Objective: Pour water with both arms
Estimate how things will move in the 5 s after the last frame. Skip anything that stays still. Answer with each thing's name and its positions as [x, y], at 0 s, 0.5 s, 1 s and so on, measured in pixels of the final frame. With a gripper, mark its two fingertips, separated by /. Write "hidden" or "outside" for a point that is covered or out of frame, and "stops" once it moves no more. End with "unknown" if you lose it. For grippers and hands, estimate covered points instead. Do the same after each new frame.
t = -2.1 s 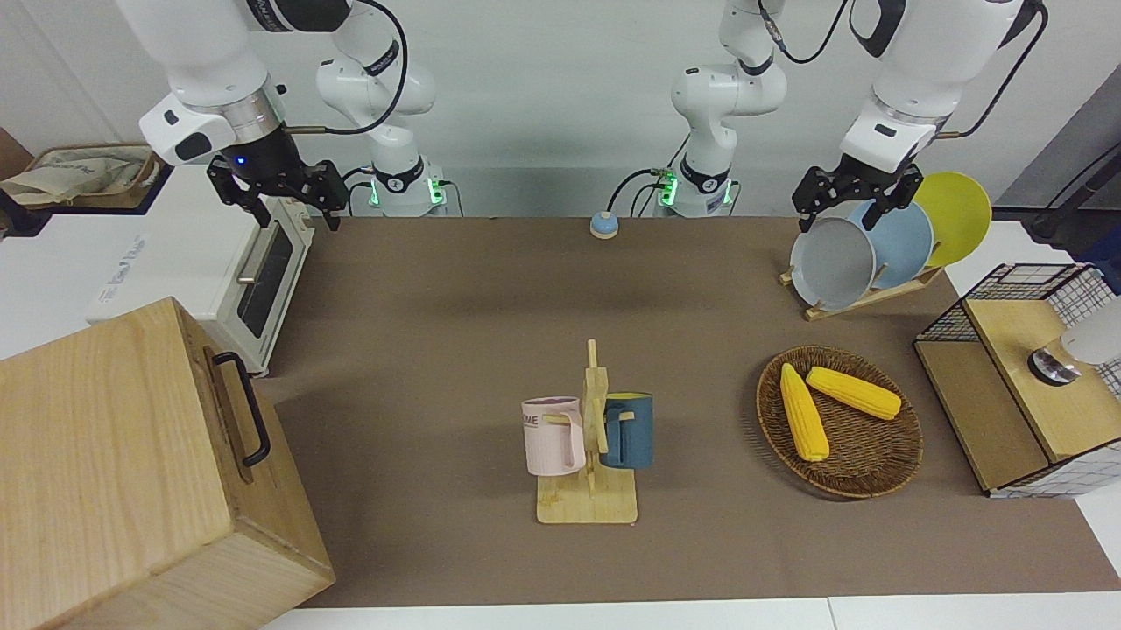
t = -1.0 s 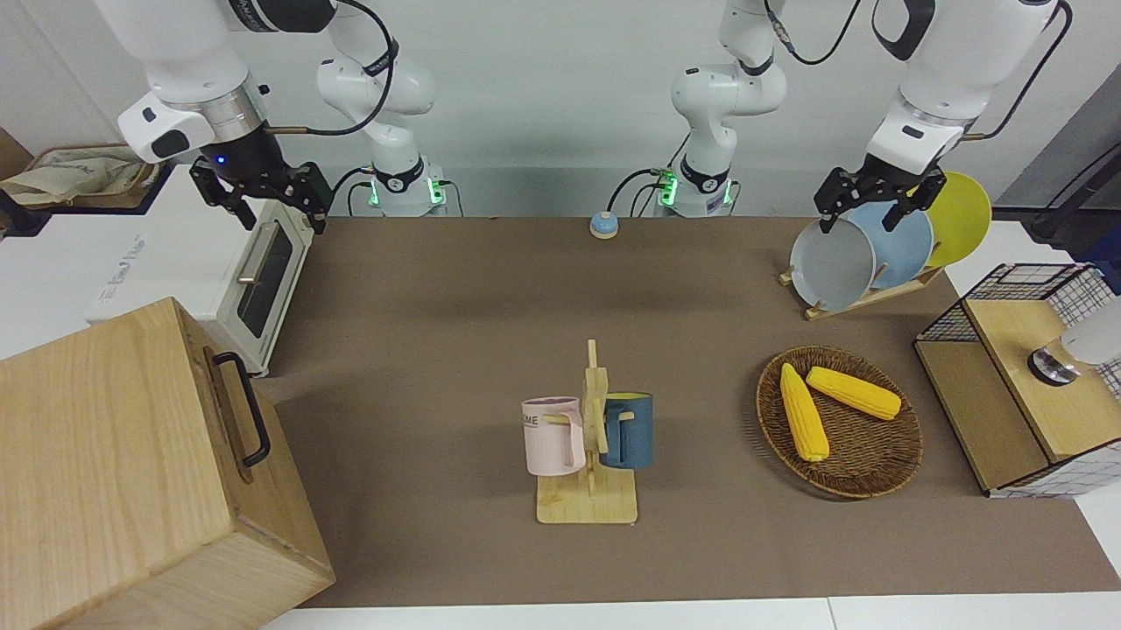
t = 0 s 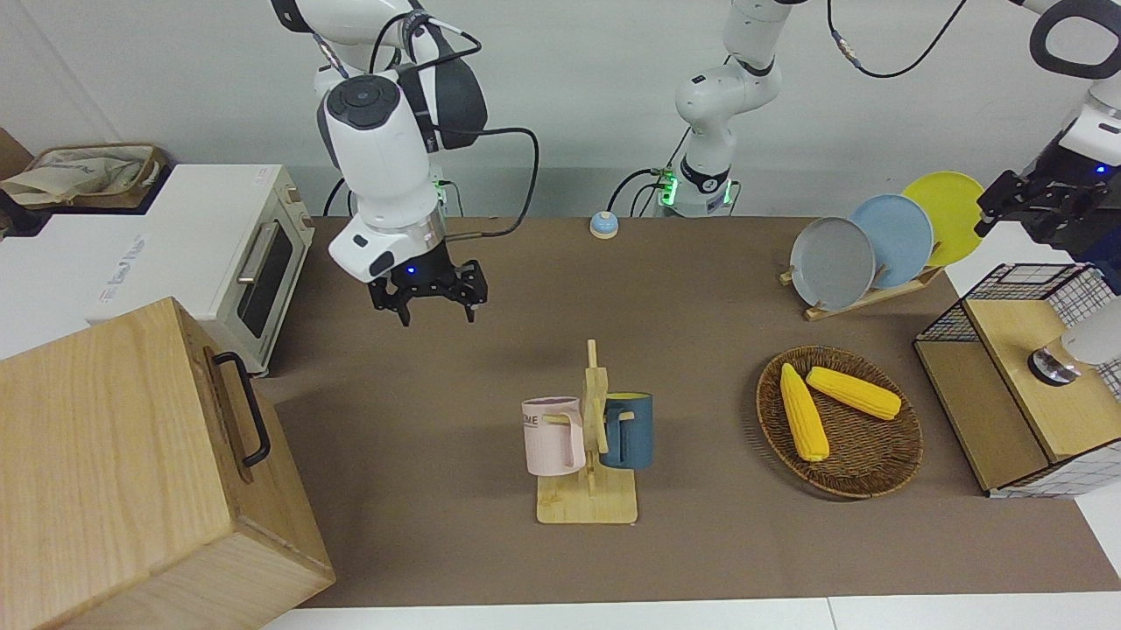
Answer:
pink mug: [554, 436] [554, 436] [554, 436] [554, 436] [554, 436] [551, 437] [533, 434] [507, 428] [463, 419] [446, 386] [516, 350]
white bottle with silver cap: [1091, 340] [1091, 340] [1091, 340] [1091, 340] [1091, 340] [1091, 342] [1101, 340] [1114, 332] [1092, 279] [1045, 243] [939, 237]
left gripper: [405, 326]/[473, 320] [452, 367]/[517, 358] [473, 402]/[536, 387] [491, 419]/[537, 403] [510, 424]/[528, 411] [514, 428]/[524, 414] [496, 424]/[508, 412] [470, 418]/[482, 407] [428, 408]/[441, 399] [415, 376]/[429, 369] [491, 339]/[505, 334]
right gripper: [979, 234]/[1047, 245] [1035, 246]/[1098, 258] [1063, 285]/[1115, 296] [1072, 315]/[1119, 320] [1069, 339]/[1115, 334] [1072, 351]/[1113, 340] [1088, 348]/[1116, 336] [1107, 338]/[1119, 326] [1082, 286]/[1108, 274] [1017, 259]/[1061, 243] [906, 254]/[953, 240]

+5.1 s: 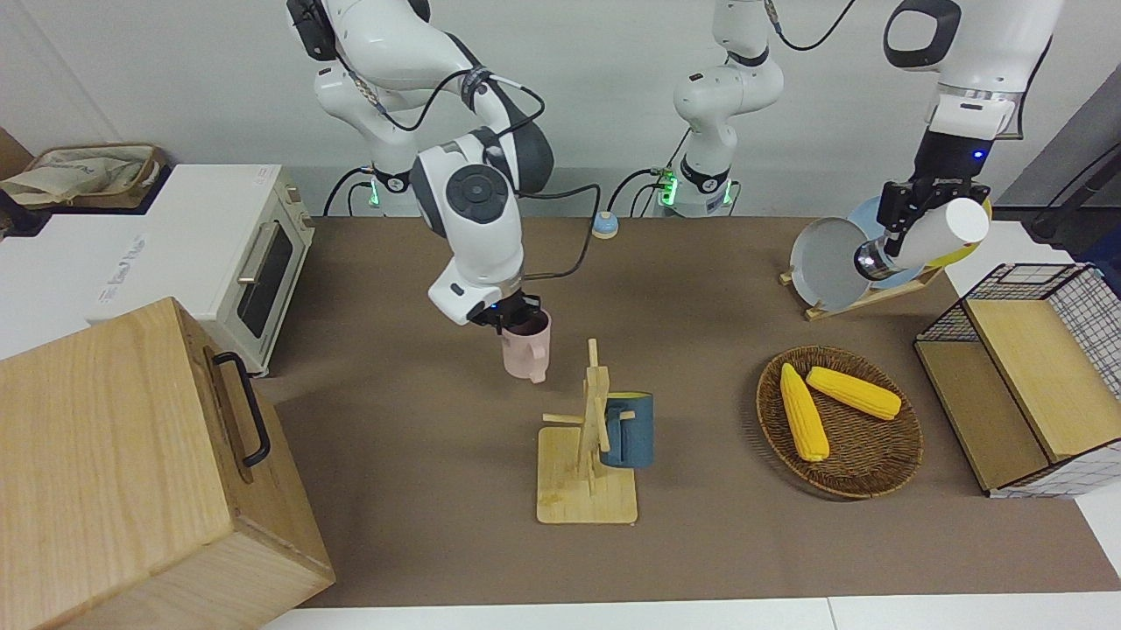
pink mug: [526, 345] [613, 318] [657, 315] [665, 325] stops
white bottle with silver cap: [925, 236] [857, 234] [814, 239] [793, 242] [788, 243] [774, 245] [743, 248] [713, 250] [692, 254] [684, 260] [683, 264]
left gripper: [501, 334]/[515, 329] [588, 304]/[602, 302] [633, 302]/[647, 299] [636, 311]/[664, 307] [630, 301]/[678, 299] [577, 283]/[634, 286] [470, 275]/[532, 279] [365, 267]/[431, 272] [289, 256]/[357, 259] [274, 252]/[343, 257] [266, 236]/[336, 238]
right gripper: [892, 254]/[939, 240] [825, 249]/[871, 241] [784, 252]/[830, 243] [765, 255]/[812, 246] [760, 256]/[807, 247] [747, 255]/[794, 248] [717, 254]/[766, 250] [689, 254]/[738, 252] [667, 256]/[718, 256] [659, 259]/[710, 260] [660, 261]/[709, 261]

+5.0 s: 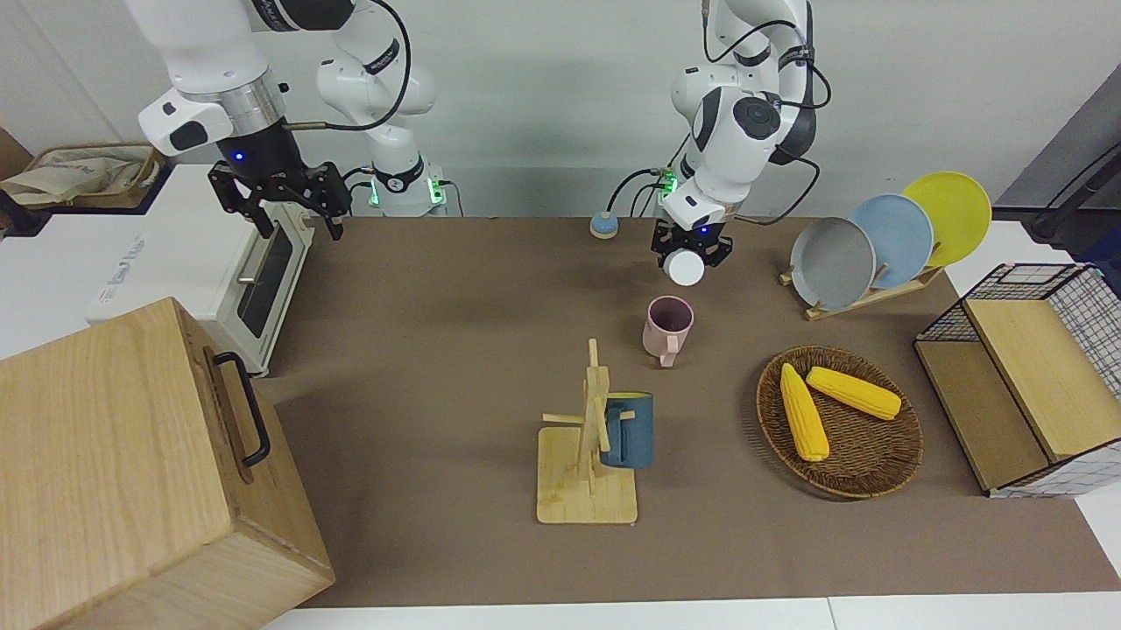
white bottle with silver cap: [683, 264] [685, 266] [685, 271] [686, 271] [687, 271] [687, 271] [687, 271] [687, 271] [688, 266] [693, 266] [737, 268]
right gripper: [660, 261]/[709, 261] [662, 261]/[709, 261] [664, 264]/[709, 264] [664, 264]/[709, 264] [664, 264]/[709, 264] [664, 264]/[709, 264] [664, 266]/[710, 266] [664, 267]/[711, 267] [667, 266]/[715, 264] [670, 269]/[718, 266] [711, 276]/[758, 270]

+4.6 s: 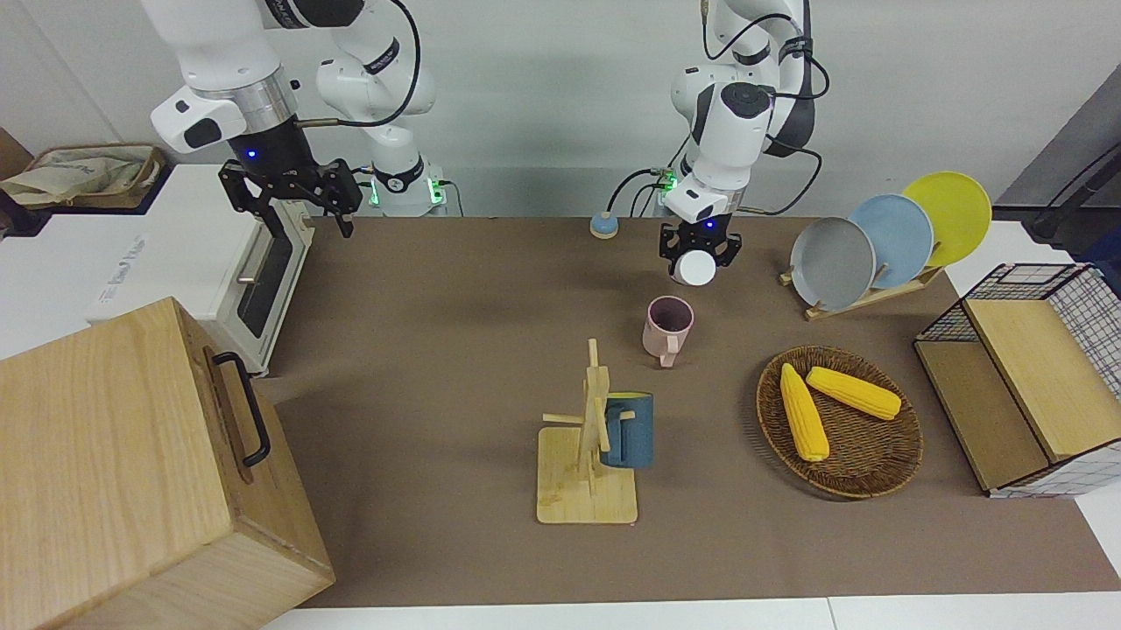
white bottle with silver cap: [694, 266] [747, 269] [832, 267] [931, 263] [1031, 258] [1070, 269] [1086, 285] [1102, 301] [1096, 318] [1092, 327] [1089, 333]
right gripper: [671, 270]/[718, 266] [721, 277]/[768, 271] [804, 279]/[851, 269] [904, 278]/[950, 264] [1005, 277]/[1049, 259] [1048, 285]/[1087, 267] [1070, 296]/[1102, 281] [1092, 308]/[1118, 295] [1084, 326]/[1116, 312] [1079, 337]/[1114, 322] [1076, 341]/[1116, 327]

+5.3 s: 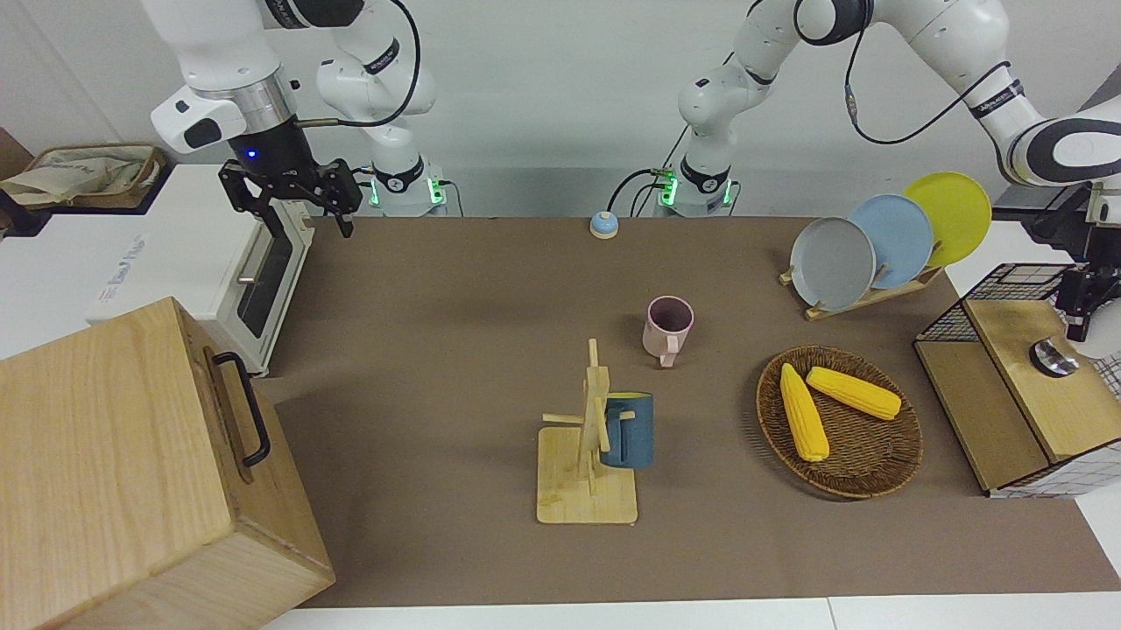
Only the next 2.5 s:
right gripper: [1074, 340]/[1119, 327] [1067, 331]/[1119, 324] [1055, 304]/[1117, 302] [1030, 275]/[1096, 276] [979, 243]/[1043, 243] [951, 226]/[1014, 226]

